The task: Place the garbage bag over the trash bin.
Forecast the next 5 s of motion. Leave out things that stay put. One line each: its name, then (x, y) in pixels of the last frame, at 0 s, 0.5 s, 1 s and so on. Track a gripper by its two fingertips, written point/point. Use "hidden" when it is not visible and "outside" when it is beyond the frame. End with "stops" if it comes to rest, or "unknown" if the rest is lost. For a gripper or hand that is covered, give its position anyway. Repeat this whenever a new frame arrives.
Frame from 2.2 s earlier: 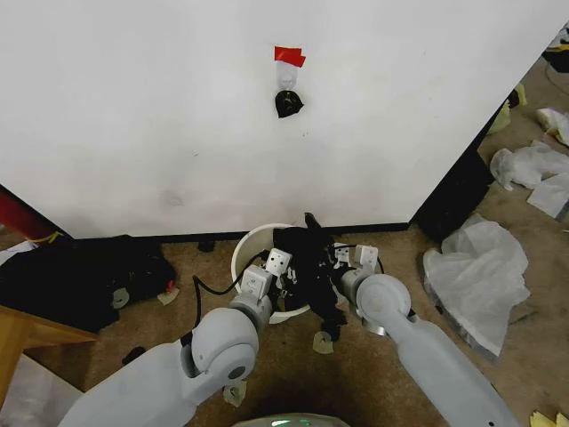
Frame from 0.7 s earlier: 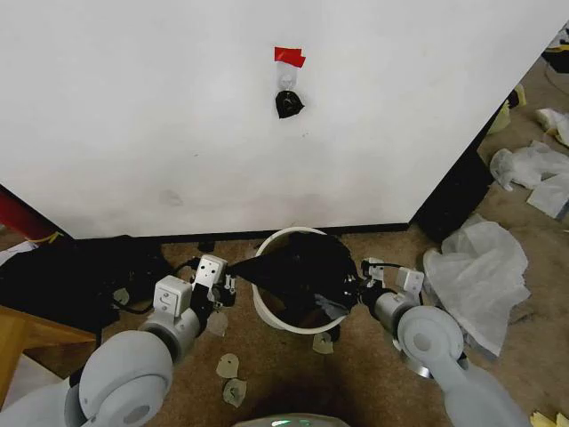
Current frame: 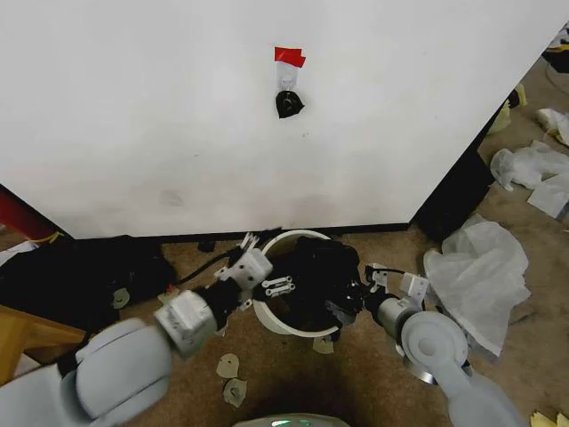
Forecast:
black garbage bag: (312, 280) (316, 283) (314, 284) (313, 286) (312, 286) (312, 285) (312, 285) (312, 286) (313, 291) stops
white round trash bin: (303, 283) (305, 286) (304, 287) (303, 288) (303, 287) (304, 286) (304, 286) (303, 287) (302, 292) (300, 301) (298, 311)
robot's left gripper: (278, 226)/(305, 255) (316, 224)/(325, 266) (328, 242)/(328, 281) (319, 245)/(317, 279) (328, 253)/(320, 282) (323, 261)/(314, 280) (336, 270)/(330, 283) (331, 274)/(329, 278) (333, 264)/(333, 264) (326, 216)/(327, 216) (297, 225)/(297, 225)
robot's right gripper: (343, 275)/(343, 274) (346, 277)/(345, 277) (347, 279)/(347, 279) (343, 280)/(343, 280) (343, 280)/(343, 280) (342, 278)/(342, 277) (341, 278)/(341, 278) (342, 278)/(341, 278) (341, 280)/(341, 280) (338, 286)/(337, 286) (335, 284)/(335, 284)

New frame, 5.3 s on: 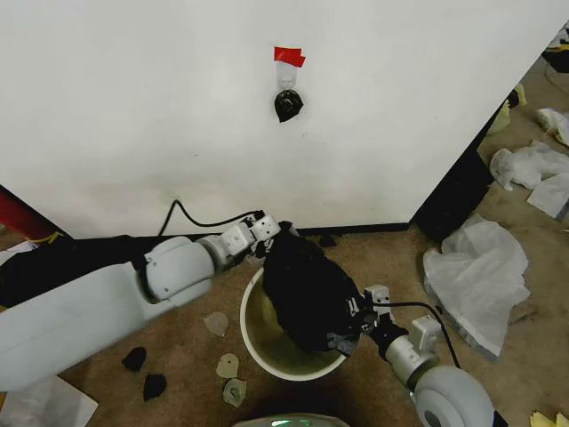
black garbage bag: (309, 293) (304, 294) (308, 286) (314, 283) (320, 280) (324, 277) (324, 275) (324, 274) stops
white round trash bin: (297, 318) (299, 317) (301, 307) (308, 301) (314, 295) (318, 291) (319, 290) (319, 289) (319, 287) (321, 284) (322, 280)
robot's left gripper: (281, 223)/(281, 223) (258, 238)/(258, 238) (250, 245)/(251, 246) (246, 216)/(266, 230) (259, 267)/(297, 280) (288, 275)/(324, 276) (289, 276)/(314, 276) (299, 278)/(304, 278) (300, 278)/(300, 278) (284, 278)/(285, 278) (286, 298)/(286, 298)
robot's right gripper: (340, 281)/(340, 281) (344, 278)/(344, 278) (345, 275)/(345, 275) (346, 277)/(345, 277) (357, 277)/(357, 277) (358, 275)/(358, 275) (357, 274)/(357, 274) (358, 274)/(358, 274) (358, 274)/(358, 274) (360, 274)/(360, 274) (365, 271)/(365, 271)

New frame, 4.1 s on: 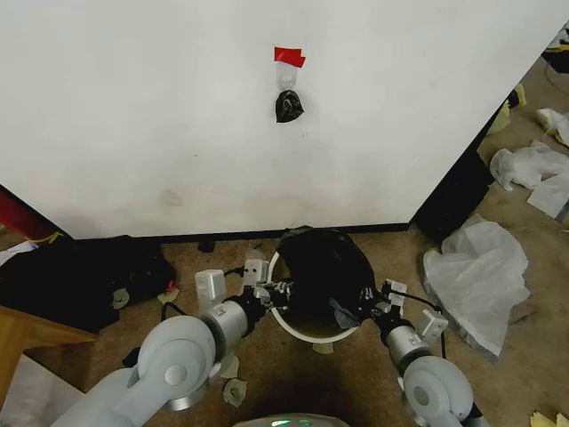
black garbage bag: (325, 273) (327, 273) (328, 273) (330, 272) (329, 272) (327, 274) (329, 273) (332, 268) (334, 264) (328, 258) (325, 256)
white round trash bin: (319, 286) (321, 283) (323, 279) (326, 278) (328, 276) (326, 277) (329, 275) (335, 271) (337, 267) (331, 262) (327, 260)
robot's left gripper: (298, 275)/(298, 275) (285, 283)/(285, 283) (284, 302)/(284, 302) (279, 299)/(280, 299) (276, 300)/(277, 300) (266, 310)/(266, 310) (275, 319)/(277, 319) (253, 309)/(276, 311) (293, 292)/(328, 331) (317, 289)/(340, 330) (318, 290)/(332, 317)
robot's right gripper: (359, 274)/(359, 274) (361, 273)/(361, 273) (365, 271)/(365, 271) (369, 272)/(369, 272) (370, 271)/(370, 271) (370, 271)/(370, 271) (368, 273)/(368, 273) (375, 271)/(374, 271) (377, 273)/(377, 273) (369, 268)/(369, 268) (365, 267)/(365, 267)

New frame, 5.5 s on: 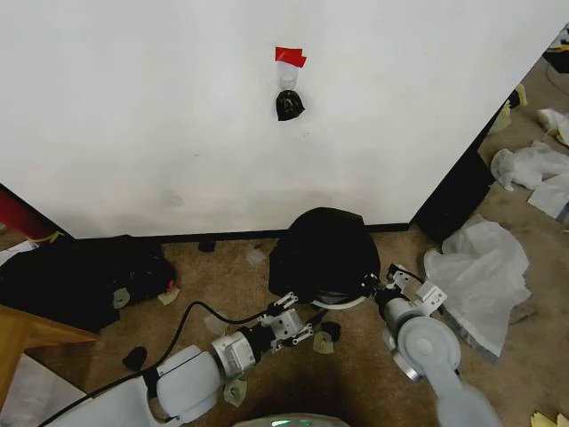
black garbage bag: (325, 256) (324, 254) (325, 254) (329, 259) (327, 264) (330, 262) (337, 260) (329, 264) (336, 264) (334, 266) (333, 269)
robot's left gripper: (317, 289)/(327, 306) (318, 293)/(319, 295) (316, 295)/(317, 295) (323, 324)/(323, 324) (311, 321)/(311, 322) (312, 319)/(317, 327) (275, 276)/(291, 293) (298, 266)/(299, 267) (341, 262)/(341, 262) (341, 261)/(341, 261) (336, 261)/(336, 261)
robot's right gripper: (365, 267)/(364, 267) (364, 264)/(363, 264) (364, 263)/(364, 263) (364, 261)/(364, 261) (362, 267)/(362, 266) (366, 265)/(366, 265) (376, 265)/(375, 264) (368, 264)/(368, 263) (377, 264)/(377, 264) (375, 265)/(375, 265) (371, 268)/(371, 268)

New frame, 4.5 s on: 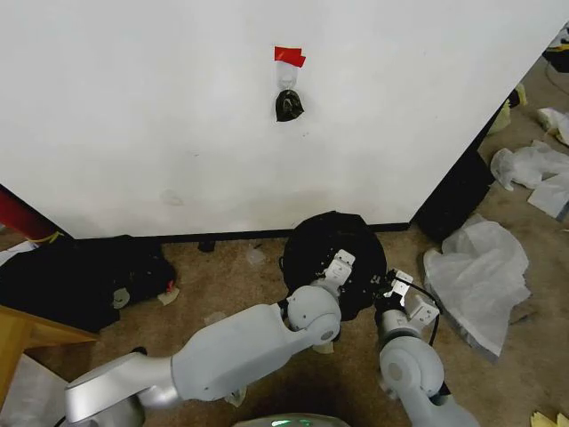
black garbage bag: (334, 266) (333, 269) (331, 271) (329, 274) (327, 275) (332, 275) (322, 278) (308, 281) (294, 284) (287, 286) (281, 285)
white round trash bin: (334, 265) (333, 267) (331, 270) (330, 272) (328, 274) (333, 273) (322, 276) (308, 280) (293, 284) (286, 286) (281, 284)
robot's left gripper: (341, 261)/(341, 261) (336, 261)/(336, 261) (330, 266)/(330, 266) (333, 268)/(333, 268) (326, 271)/(327, 271) (350, 270)/(350, 270) (362, 247)/(362, 247) (257, 216)/(257, 216) (198, 231)/(198, 231) (137, 256)/(161, 253) (135, 266)/(175, 259)
robot's right gripper: (375, 265)/(375, 265) (371, 268)/(371, 268) (369, 272)/(369, 272) (371, 271)/(371, 271) (370, 272)/(369, 272) (373, 273)/(372, 273) (370, 271)/(370, 271) (344, 273)/(344, 273) (327, 278)/(327, 278) stops

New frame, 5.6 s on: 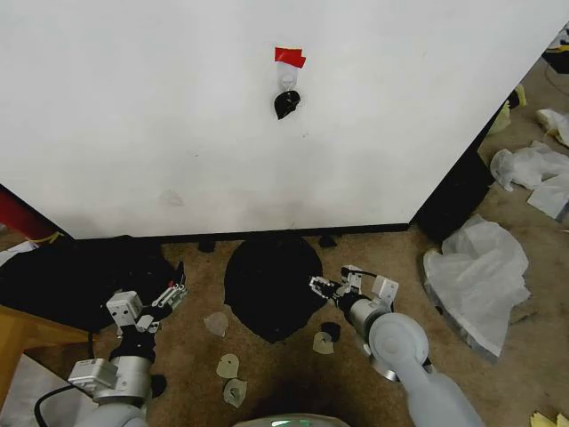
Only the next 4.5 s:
robot's left gripper: (138, 267)/(179, 260) (141, 266)/(182, 260) (154, 265)/(199, 262) (124, 263)/(174, 259) stops
robot's right gripper: (330, 278)/(310, 271) (344, 264)/(317, 258) (411, 260)/(366, 262) (419, 257)/(373, 258) stops

